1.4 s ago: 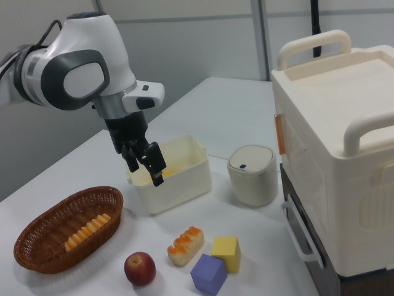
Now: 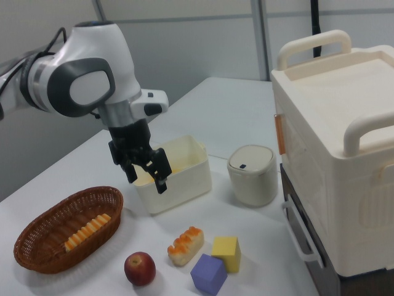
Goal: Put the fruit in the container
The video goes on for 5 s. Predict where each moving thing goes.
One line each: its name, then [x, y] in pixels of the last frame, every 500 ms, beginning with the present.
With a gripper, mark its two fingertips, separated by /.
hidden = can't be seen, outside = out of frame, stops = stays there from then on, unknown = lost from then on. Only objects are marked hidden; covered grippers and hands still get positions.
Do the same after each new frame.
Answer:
red apple: [140, 269] [140, 269] [140, 269] [140, 269] [140, 268] [139, 250] [138, 203] [144, 175] [150, 152] hidden hidden
gripper: [162, 191]/[136, 181] [154, 222]/[128, 210] [152, 250]/[127, 237] [150, 272]/[125, 259] [146, 277]/[124, 266] [146, 267]/[126, 258] [144, 209]/[123, 204] [158, 165]/[139, 161] [157, 161]/[138, 158] [165, 158]/[142, 154] [176, 170]/[154, 163]

